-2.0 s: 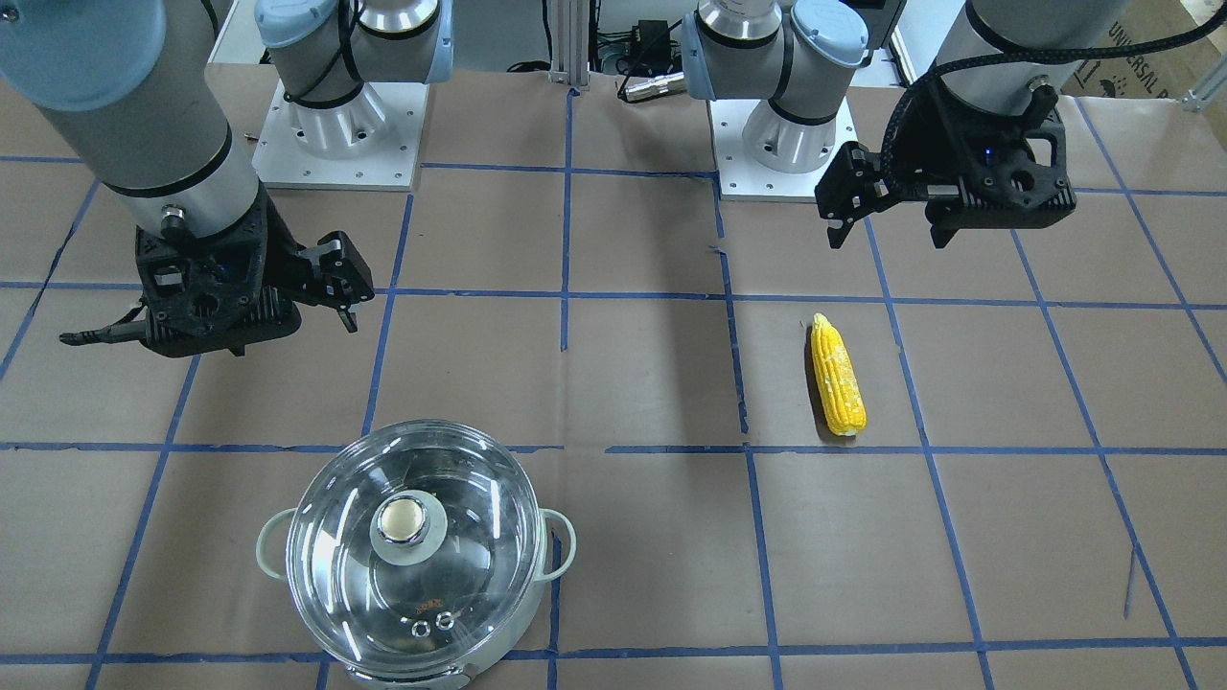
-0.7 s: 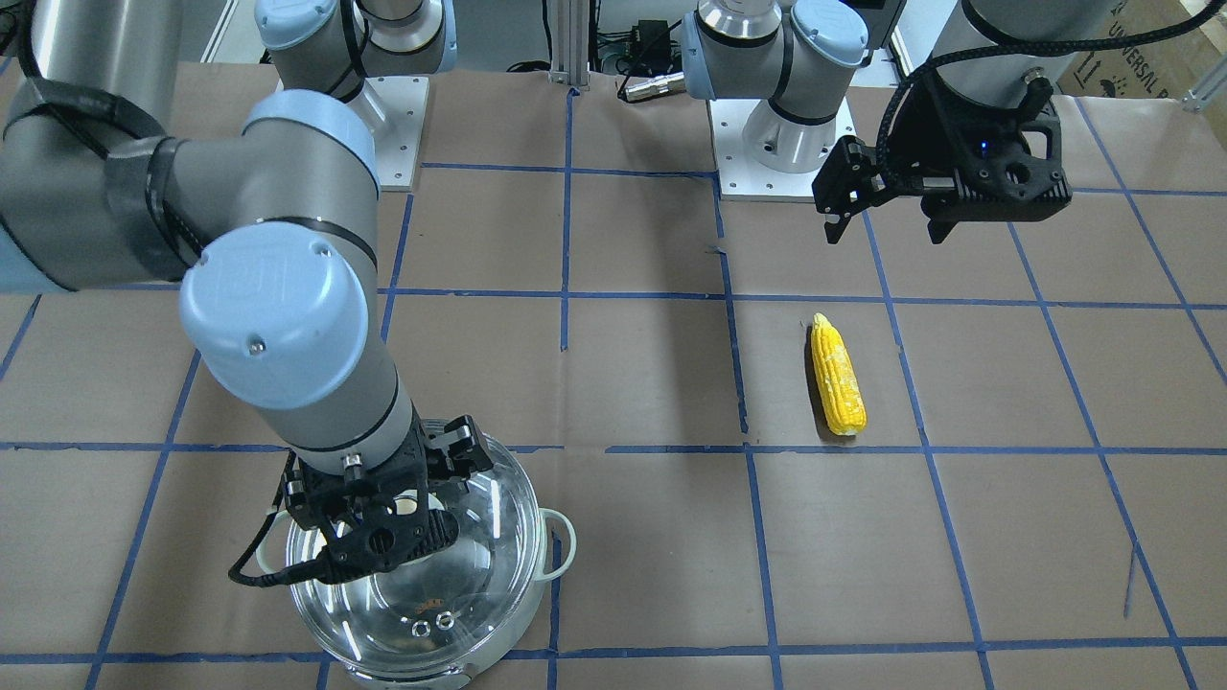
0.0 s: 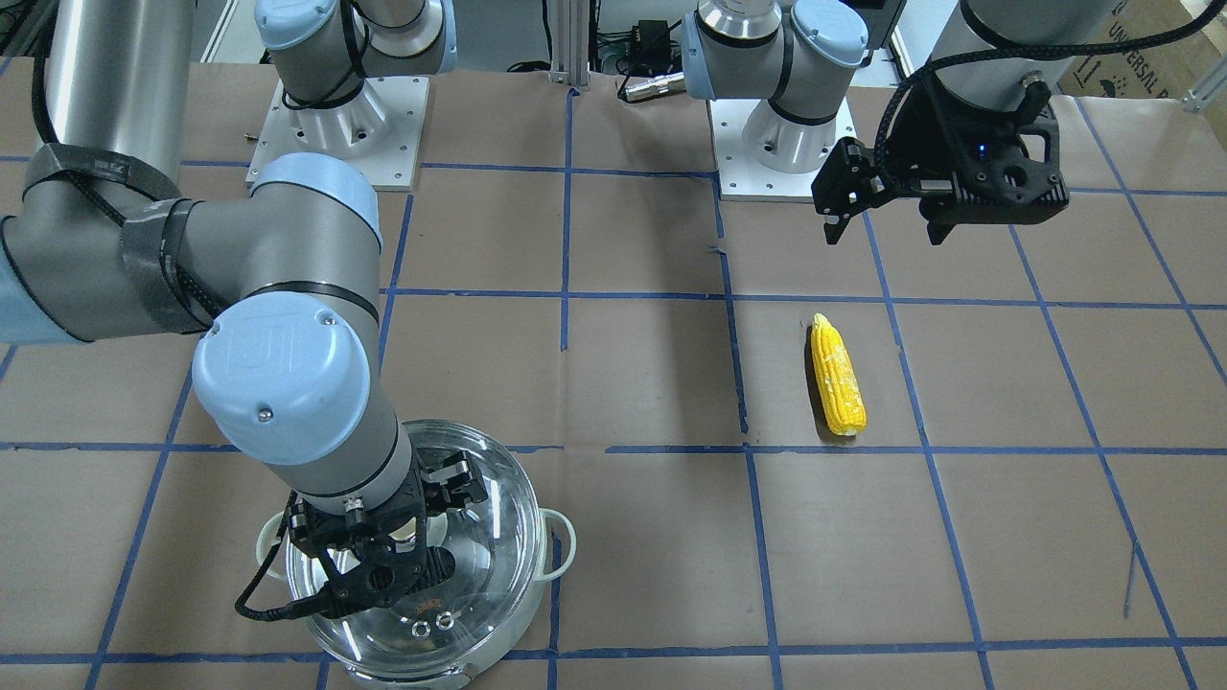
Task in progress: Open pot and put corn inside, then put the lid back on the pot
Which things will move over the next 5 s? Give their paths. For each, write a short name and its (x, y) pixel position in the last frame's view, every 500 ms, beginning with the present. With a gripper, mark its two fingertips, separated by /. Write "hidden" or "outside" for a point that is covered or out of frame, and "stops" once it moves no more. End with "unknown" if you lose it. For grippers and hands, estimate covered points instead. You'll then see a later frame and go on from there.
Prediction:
glass pot lid: (414, 544) (388, 500) (362, 456) (336, 412) (311, 367) (286, 322) (281, 308) (289, 314) stops
yellow corn cob: (836, 376) (836, 376) (836, 376) (836, 376) (836, 376) (836, 376) (836, 376) (836, 376) (828, 387) (817, 402) (718, 447)
robot's left gripper: (927, 238)/(833, 238) (927, 239)/(833, 239) (927, 239)/(833, 239) (928, 236)/(834, 235) (938, 264)/(852, 259) (909, 331)/(838, 326) (877, 369)/(813, 362) (863, 386)/(805, 379) (850, 395)/(822, 392) (839, 412)/(808, 410) (755, 445)/(731, 442)
robot's right gripper: (455, 513)/(364, 543) (444, 512)/(379, 533) (419, 478)/(367, 494) (328, 349)/(268, 363) (316, 267)/(260, 279) (296, 275)/(242, 284) (298, 287)/(243, 296) (307, 288)/(253, 297) stops

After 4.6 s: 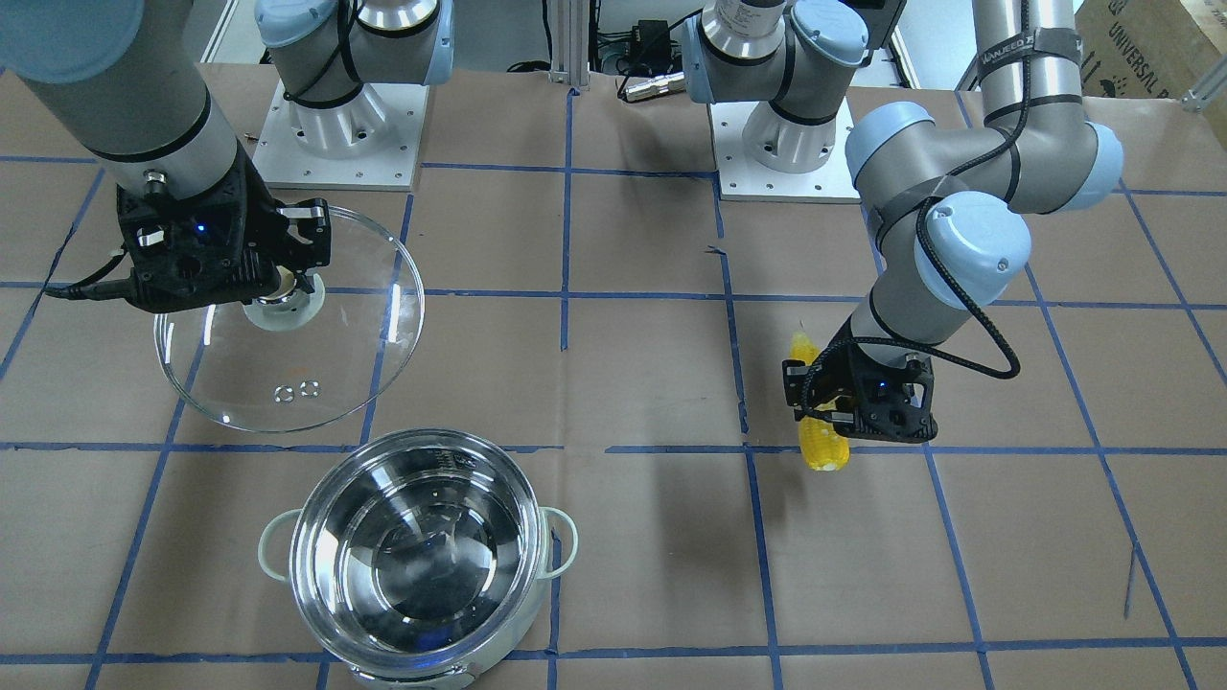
glass pot lid: (289, 318) (293, 319) (296, 320) (297, 320) (296, 321) (296, 322) (298, 326) (302, 332) (343, 373) (402, 445) (416, 494)
yellow corn cob: (815, 404) (698, 456) (578, 507) (482, 542) (448, 548) (414, 554) (401, 556) stops
robot's left gripper: (829, 416)/(800, 414) (734, 454)/(711, 451) (582, 513)/(559, 509) (486, 553)/(462, 550) (478, 586)/(430, 581) (534, 584)/(440, 574) (697, 541)/(602, 532) (856, 402)/(763, 398) (906, 283)/(809, 280) stops
robot's right gripper: (307, 287)/(252, 297) (308, 287)/(254, 297) (314, 287)/(261, 297) (314, 288)/(261, 299) (314, 288)/(260, 299) (313, 290)/(260, 300) (312, 289)/(258, 299) (311, 289)/(257, 299) (351, 331)/(297, 343) (438, 442)/(389, 458) (447, 475)/(398, 491)

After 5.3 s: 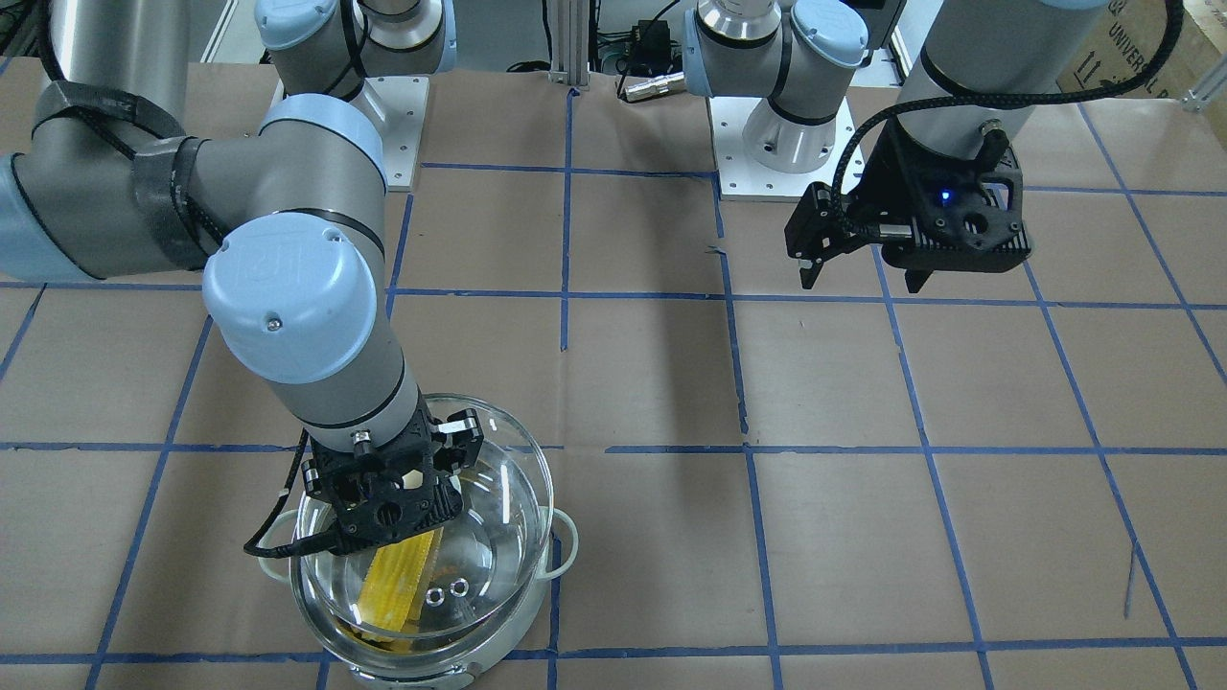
glass pot lid: (424, 519) (420, 525) (417, 530) (414, 535) (409, 535) (413, 536) (418, 537) (417, 542) (415, 545) stops
robot's right gripper: (444, 482)/(394, 499) (441, 497)/(391, 514) (440, 504)/(391, 521) (429, 508)/(379, 525) (423, 509)/(374, 526) (433, 506)/(383, 523) (435, 506)/(385, 523) (446, 515)/(367, 542) (453, 513)/(359, 545) (430, 520)/(336, 552) (424, 521)/(328, 552)

